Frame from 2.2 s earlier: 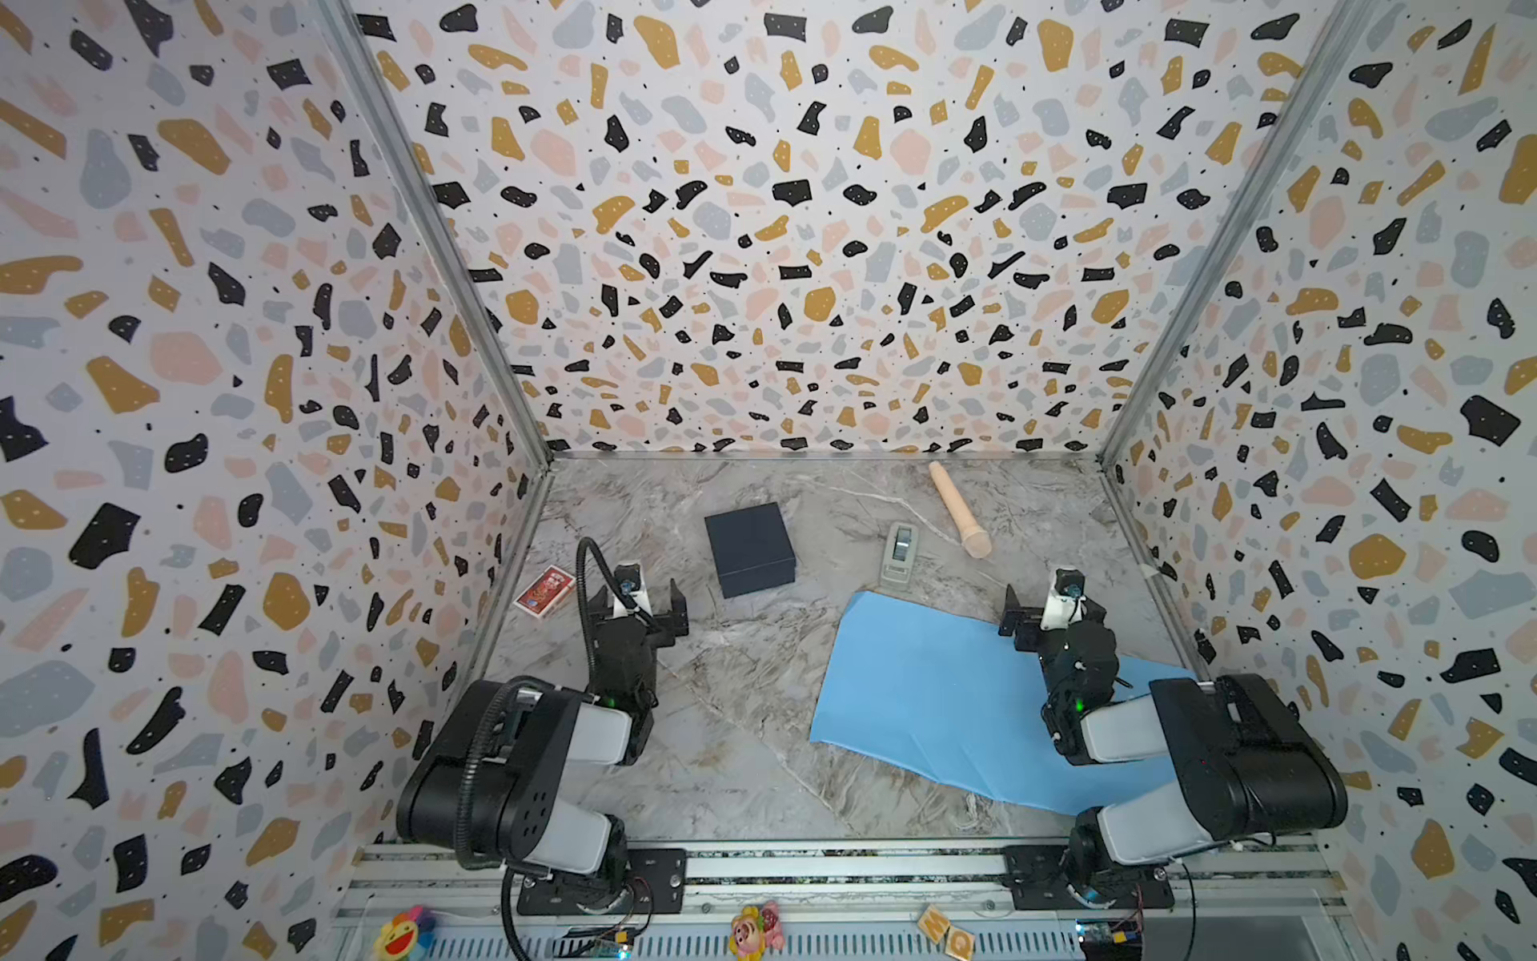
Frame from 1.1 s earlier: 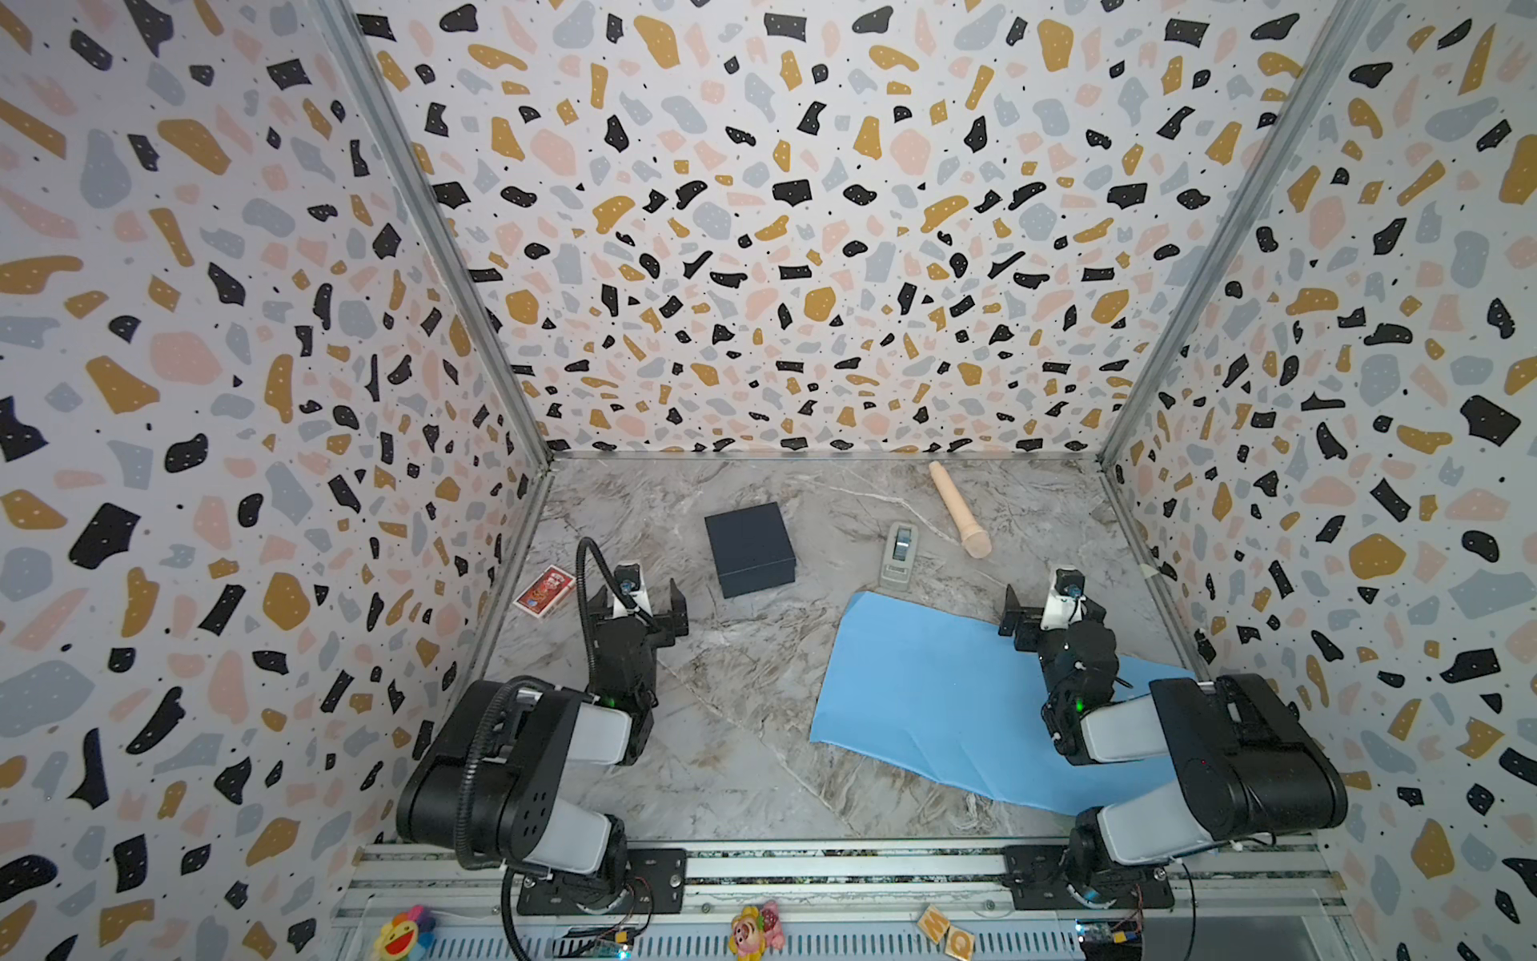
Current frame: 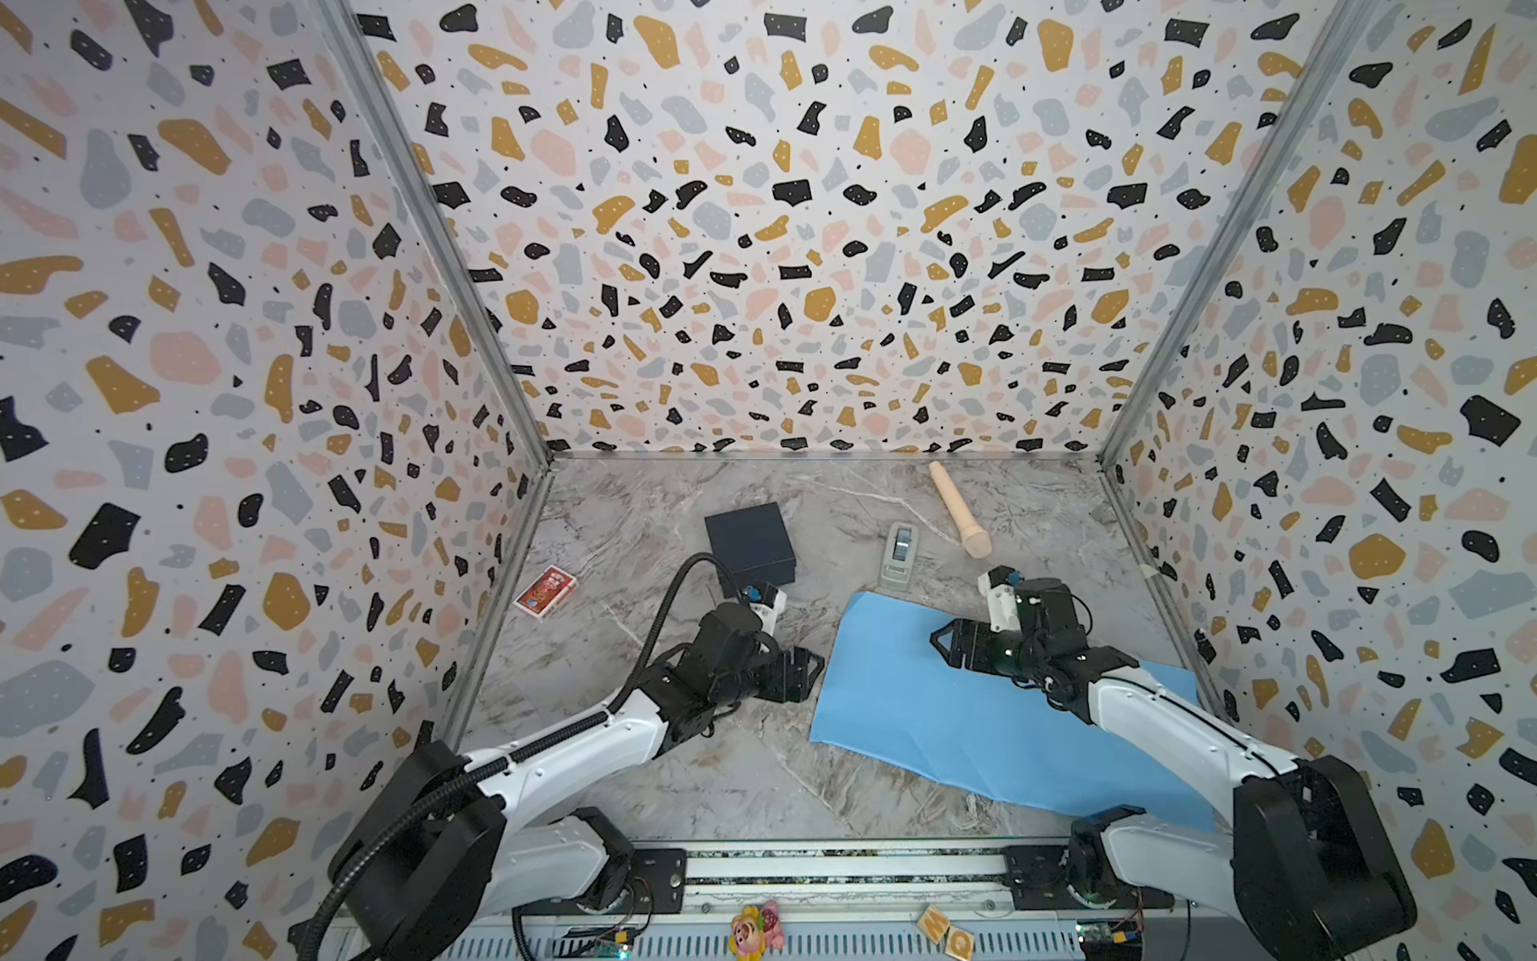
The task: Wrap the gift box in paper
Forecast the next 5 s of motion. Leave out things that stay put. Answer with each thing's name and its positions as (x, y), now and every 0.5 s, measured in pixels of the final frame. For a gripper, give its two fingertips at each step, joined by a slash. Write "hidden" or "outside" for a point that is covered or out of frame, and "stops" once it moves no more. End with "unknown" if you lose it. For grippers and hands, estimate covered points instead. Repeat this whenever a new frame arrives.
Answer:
blue wrapping paper: (1016, 709) (1016, 709) (1022, 709) (1029, 709) (1028, 709) (994, 706) (915, 690) (887, 681) stops
robot's left gripper: (780, 654)/(822, 661) (800, 717)/(835, 722) (826, 720)/(856, 722) (845, 711)/(869, 712) (839, 702)/(850, 699) (821, 700)/(821, 700) (735, 721)/(735, 721) (730, 741)/(730, 741) (731, 729)/(731, 729) (727, 725)/(727, 725) (709, 711)/(732, 703)
robot's right gripper: (931, 637)/(966, 644) (931, 679)/(964, 687) (929, 684)/(960, 692) (928, 684)/(957, 691) (925, 682)/(954, 688) (922, 669)/(952, 673) (888, 654)/(915, 656) (886, 657)/(913, 658) (930, 649)/(963, 655) (943, 691)/(976, 704) (941, 684)/(975, 698)

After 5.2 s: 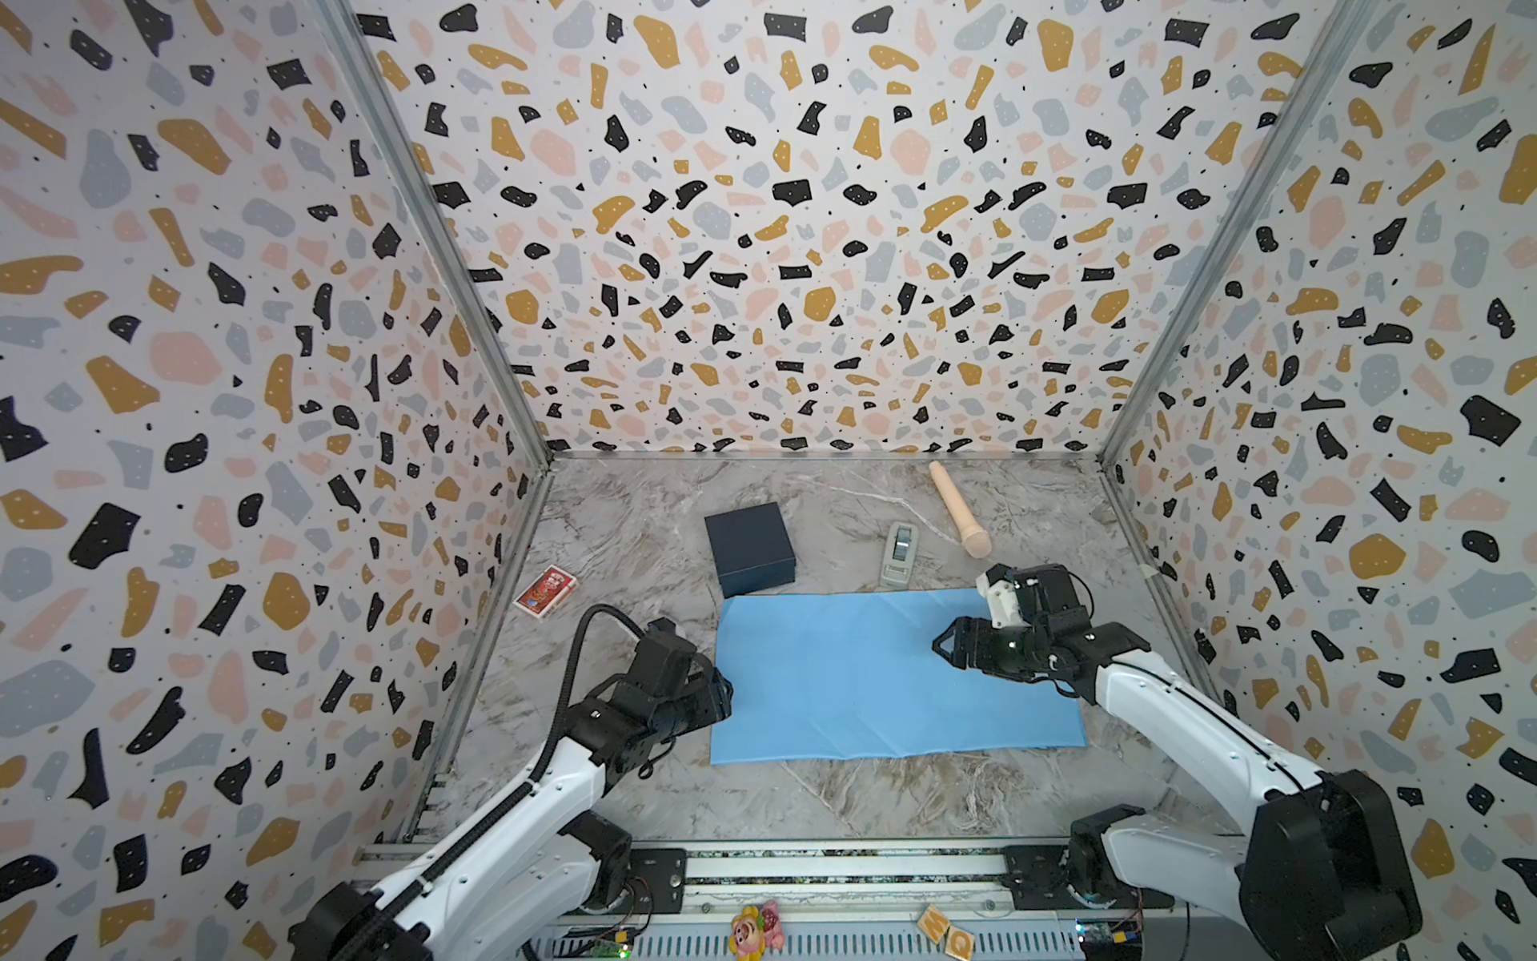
dark navy gift box: (749, 548) (752, 548) (754, 548) (778, 543) (780, 543) (795, 546) (819, 550) (841, 593) (863, 635) (876, 661) (856, 657)
robot's left gripper: (696, 697)/(731, 684) (683, 570)/(722, 550) (717, 541)/(751, 527) (732, 535)/(765, 523) (741, 543)/(771, 527) (763, 548)/(790, 533) (788, 549)/(816, 536) (828, 660)/(860, 651) (833, 668)/(869, 663) (773, 663)/(801, 654) (754, 644)/(777, 636)
robot's right gripper: (931, 644)/(966, 653) (860, 595)/(893, 596) (851, 567)/(881, 571) (822, 520)/(851, 526) (791, 539)/(812, 545) (812, 531)/(828, 537) (838, 547)/(854, 553) (876, 631)/(894, 639) (896, 644)/(924, 653) (945, 637)/(975, 652) (939, 655)/(967, 669)

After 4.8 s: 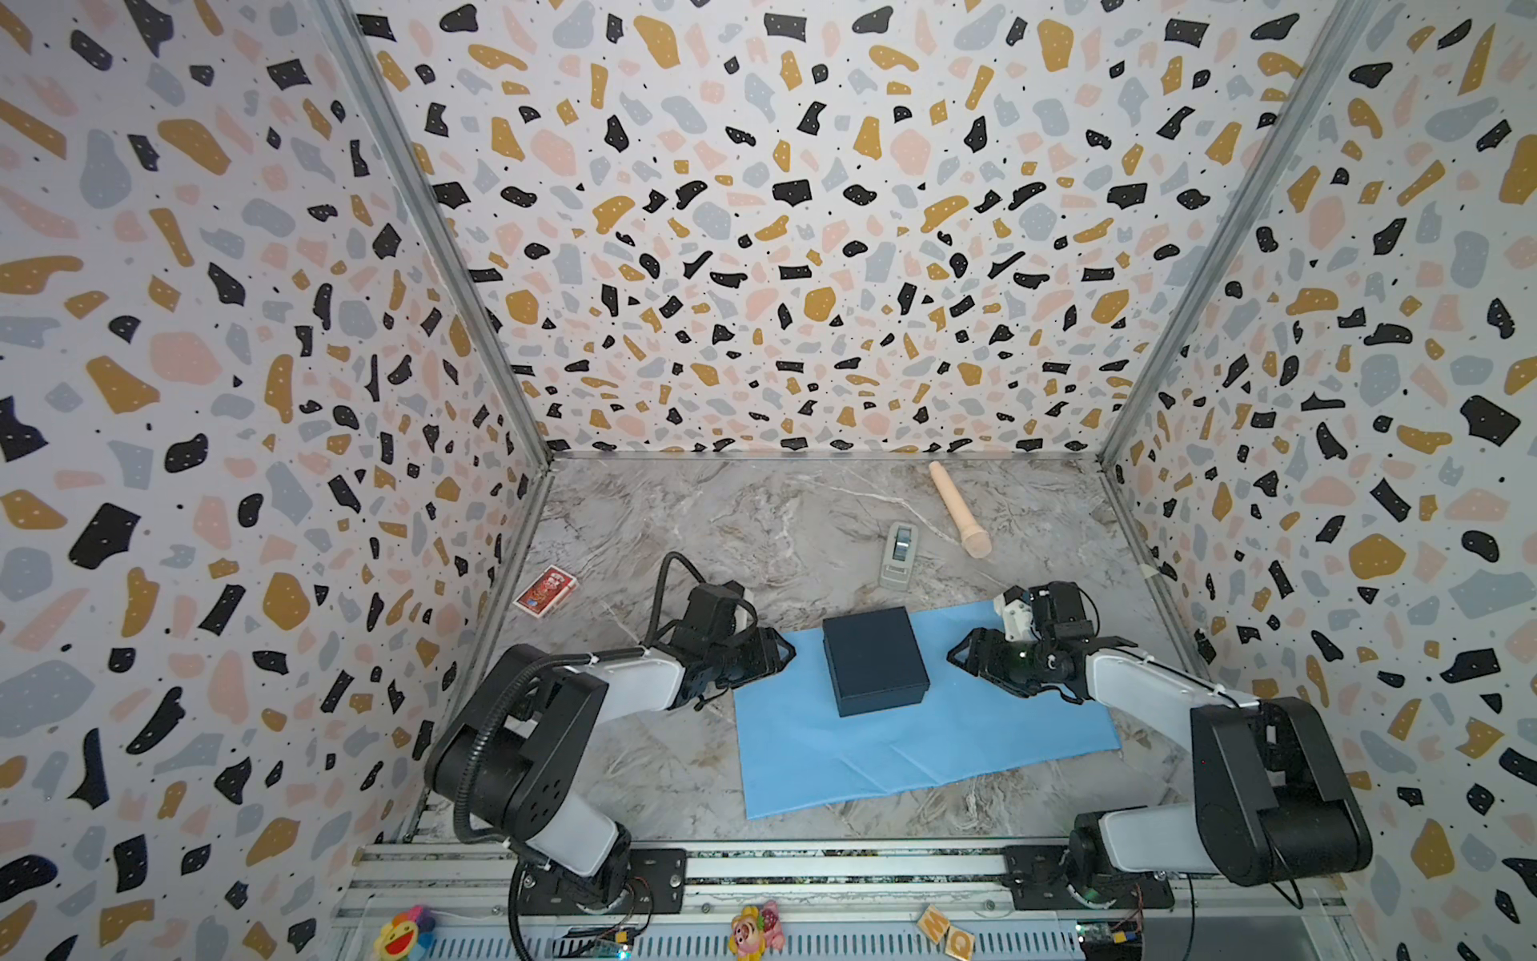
blue wrapping paper: (905, 699) (869, 697) (855, 697) stops
dark navy gift box: (874, 661) (829, 651) (812, 651) (819, 656) (843, 673) (849, 676) stops
robot's left gripper: (764, 656)/(789, 647) (720, 628)/(745, 618) (740, 614)/(771, 602) (780, 629)/(813, 623) (802, 652)/(833, 649) (811, 659)/(842, 655) (813, 661)/(844, 654) (796, 653)/(831, 646) (774, 643)/(810, 635) (766, 647)/(803, 640) (778, 633)/(817, 630)
robot's right gripper: (948, 654)/(977, 669) (903, 667)/(929, 679) (910, 662)/(936, 673) (916, 662)/(941, 671) (915, 661)/(939, 670) (914, 661)/(938, 670) (914, 661)/(938, 669) (925, 652)/(953, 660) (900, 674)/(928, 678) (896, 676)/(923, 680) (935, 653)/(978, 662)

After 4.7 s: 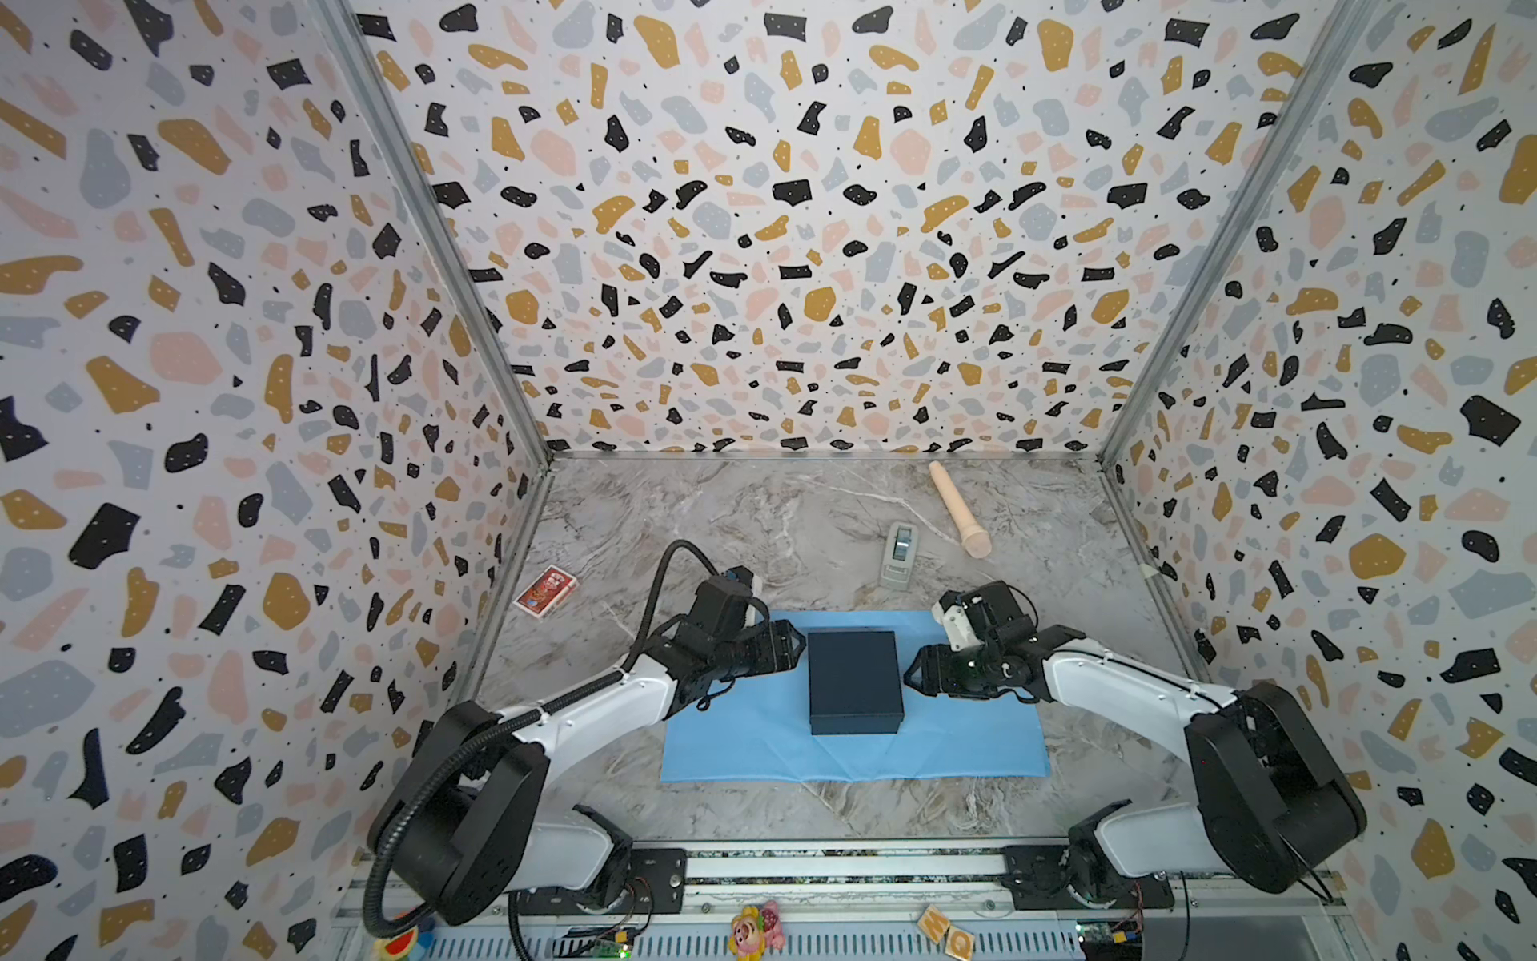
blue wrapping paper: (855, 697) (855, 697) (855, 697) (855, 697) (852, 695) (847, 693) (845, 692) (847, 692) (848, 692) (824, 690) (809, 686)
robot's left gripper: (766, 645)/(804, 640) (785, 622)/(824, 624) (792, 620)/(830, 626) (793, 622)/(830, 628) (794, 625)/(830, 629) (794, 626)/(830, 629) (796, 619)/(832, 621) (795, 618)/(832, 620) (798, 621)/(833, 620) (825, 635)/(857, 629) (850, 625)/(882, 615)
robot's right gripper: (905, 675)/(936, 679) (954, 656)/(1007, 674) (986, 688)/(1043, 721) (989, 723)/(1045, 762) (969, 704)/(1012, 735) (962, 677)/(998, 697) (962, 668)/(992, 683) (983, 689)/(1003, 704) (997, 686)/(1000, 689) (940, 674)/(941, 674) (885, 698)/(885, 698)

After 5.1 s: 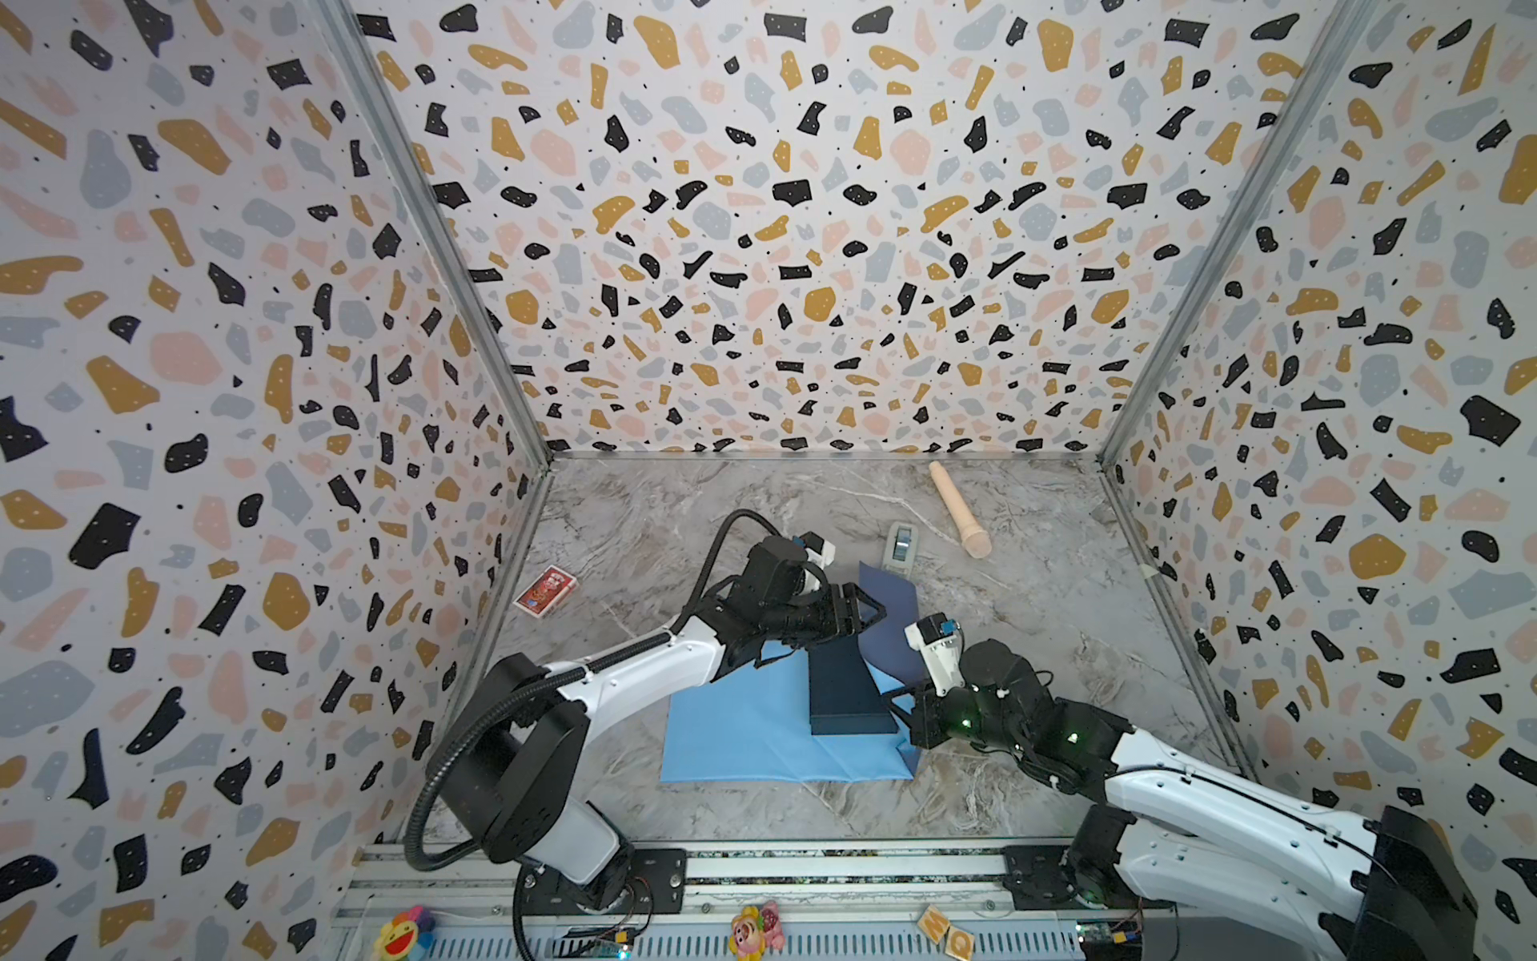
robot's left gripper: (853, 623)/(883, 613) (865, 625)/(877, 622) (873, 626)/(873, 626) (872, 630)/(872, 630) (856, 637)/(856, 637) (832, 640)/(832, 640) (820, 643)/(820, 643) (814, 644)/(814, 644) (809, 642)/(809, 642) (786, 654)/(817, 654) (797, 682)/(827, 680)
robot's right gripper: (880, 699)/(881, 699) (874, 699)/(875, 699) (866, 706)/(890, 696) (884, 687)/(916, 671) (903, 640)/(939, 643) (890, 649)/(926, 652) (880, 655)/(916, 657) (874, 662)/(907, 664) stops

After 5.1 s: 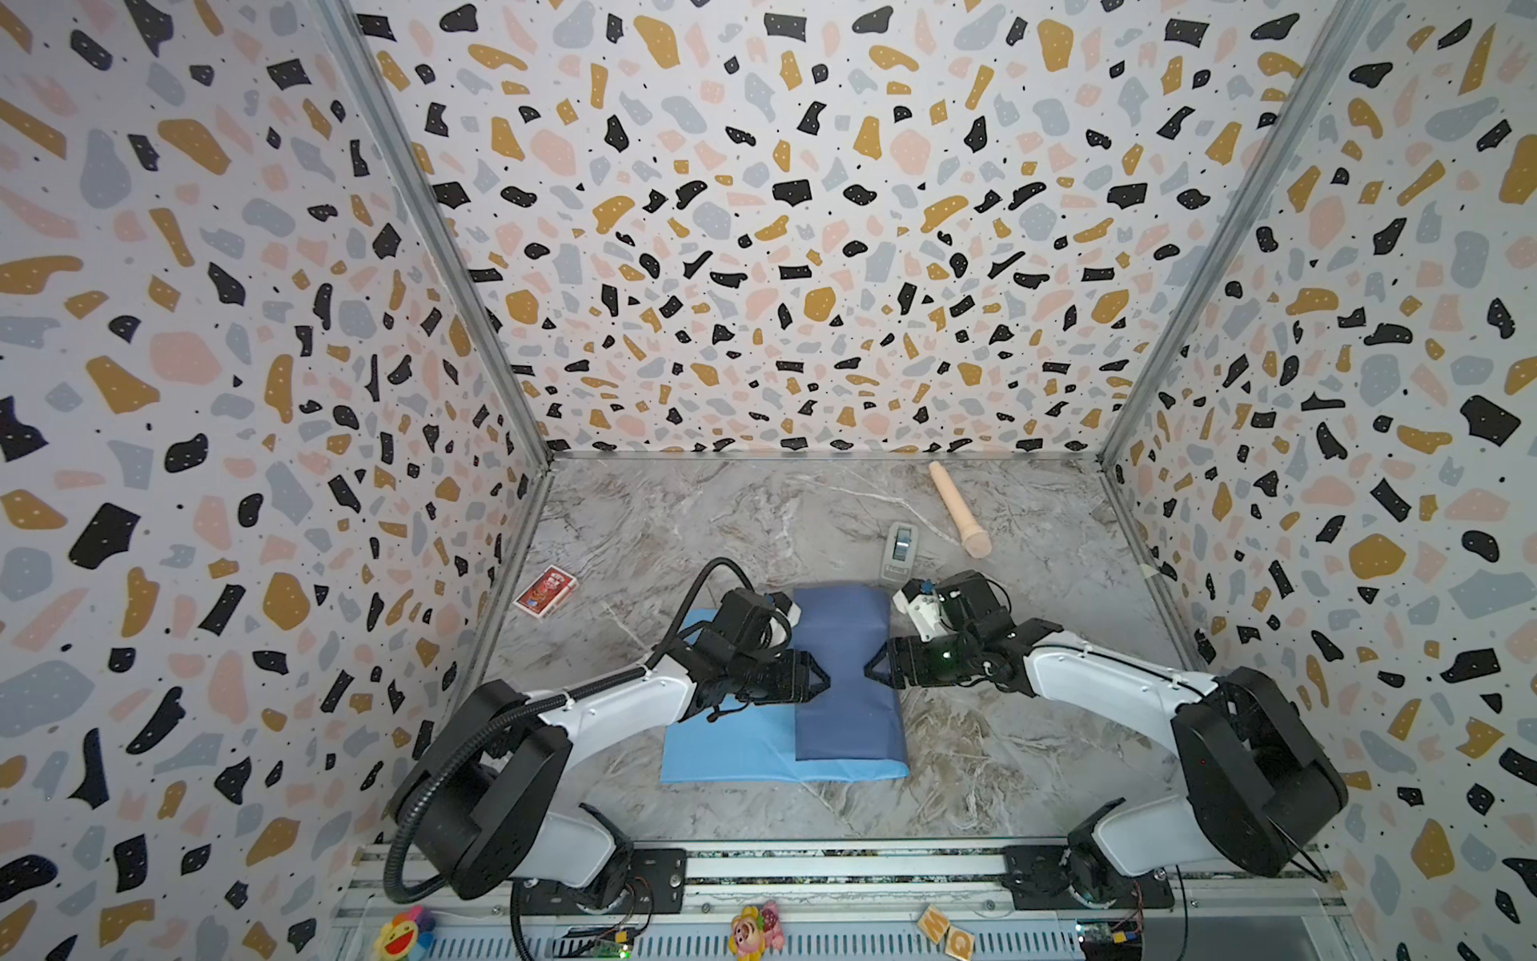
robot's left gripper: (801, 681)/(826, 680) (809, 679)/(823, 678) (808, 679)/(820, 677) (809, 678)/(819, 677) (809, 678)/(818, 677) (808, 677)/(816, 677) (799, 675)/(816, 673) (720, 665)/(755, 655) (683, 750)/(722, 731) (670, 763)/(713, 747) (699, 742)/(739, 729)

